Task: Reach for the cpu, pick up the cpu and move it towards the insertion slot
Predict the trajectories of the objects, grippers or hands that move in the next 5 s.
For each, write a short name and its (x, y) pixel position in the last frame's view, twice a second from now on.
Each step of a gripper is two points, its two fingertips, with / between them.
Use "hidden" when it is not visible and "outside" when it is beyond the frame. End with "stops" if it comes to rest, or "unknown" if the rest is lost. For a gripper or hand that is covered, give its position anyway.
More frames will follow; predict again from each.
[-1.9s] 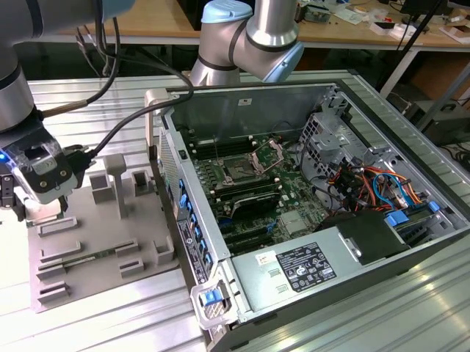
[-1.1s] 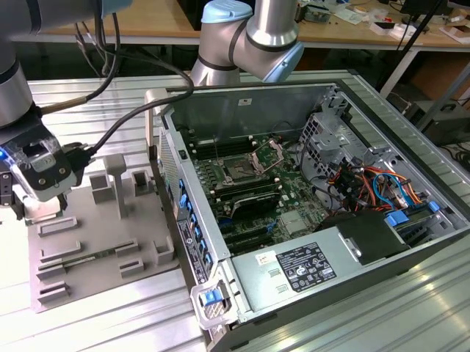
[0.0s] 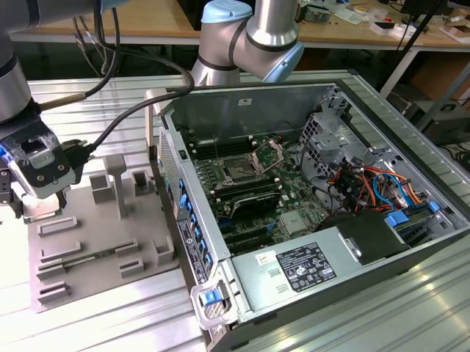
silver square CPU: (41, 205) (41, 204) (40, 203) (40, 202) (39, 201) (39, 200) (38, 199) (37, 198) (36, 196) (35, 194) (34, 193)
gripper: (60, 200)/(23, 209) (59, 199)/(22, 208) (59, 198)/(22, 207) (59, 197)/(21, 206) (58, 196)/(21, 205) (58, 195)/(20, 204) (58, 194)/(20, 204) (56, 191)/(17, 200) (56, 189)/(17, 198) stops

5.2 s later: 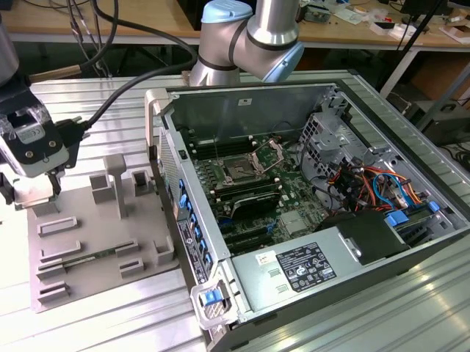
silver square CPU: (33, 192) (33, 191) (32, 190) (31, 189) (31, 188) (30, 187) (30, 185) (29, 184) (28, 182) stops
gripper: (54, 186)/(14, 195) (54, 185)/(14, 194) (53, 184)/(13, 193) (53, 183)/(12, 192) (52, 181)/(12, 191) (52, 180)/(11, 189) (51, 179)/(10, 188) (51, 178)/(10, 187) (50, 176)/(8, 185) stops

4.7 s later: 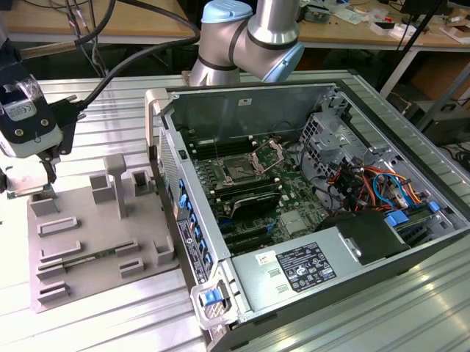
silver square CPU: (26, 181) (26, 180) (25, 178) (24, 177) (24, 176) (23, 175) (22, 173) (21, 172) (20, 171) stops
gripper: (49, 174)/(7, 183) (49, 173)/(6, 182) (48, 172)/(6, 181) (48, 171)/(5, 180) (47, 170)/(4, 178) (47, 168)/(4, 177) (46, 167)/(3, 176) (46, 166)/(2, 174) (45, 164)/(1, 173) stops

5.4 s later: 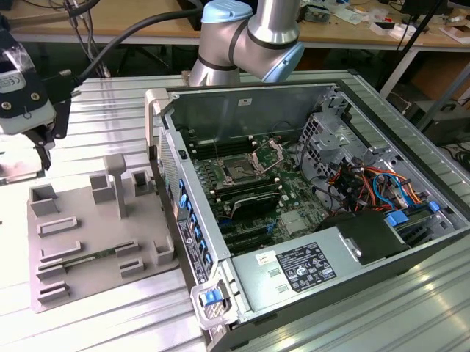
silver square CPU: (18, 167) (18, 166) (18, 165) (17, 164) (16, 162) (15, 161) (15, 160) (14, 159) stops
gripper: (44, 161)/outside (43, 160)/outside (43, 159)/outside (42, 158)/outside (42, 156)/outside (41, 156)/outside (41, 154)/outside (41, 154)/outside stops

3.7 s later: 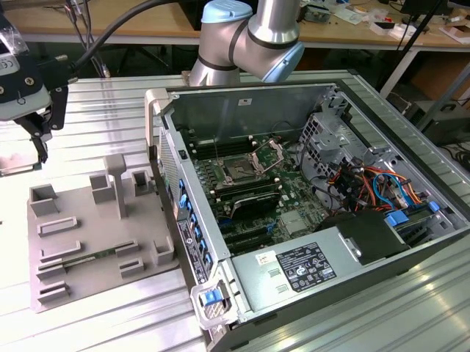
silver square CPU: (14, 158) (14, 157) (13, 157) (13, 156) (12, 154) (11, 153) (11, 152) stops
gripper: (41, 153)/outside (40, 152)/outside (40, 152)/outside (39, 151)/outside (39, 150)/outside (39, 149)/outside (38, 148)/outside (38, 146)/outside stops

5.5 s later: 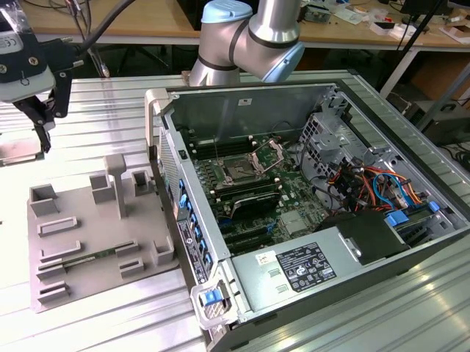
silver square CPU: (16, 148) (23, 147) (29, 147) (35, 146) (41, 145) (46, 145) (50, 144) (54, 144) (58, 143) (63, 143) (67, 142)
gripper: (43, 143)/outside (49, 142)/(3, 150) (55, 142)/(8, 150) (60, 141)/(14, 149) (65, 141)/(20, 149) (70, 140)/(25, 148) (73, 140)/(29, 148) (77, 139)/(33, 147) (80, 139)/(37, 147) (84, 139)/(41, 146) (89, 138)/(46, 146)

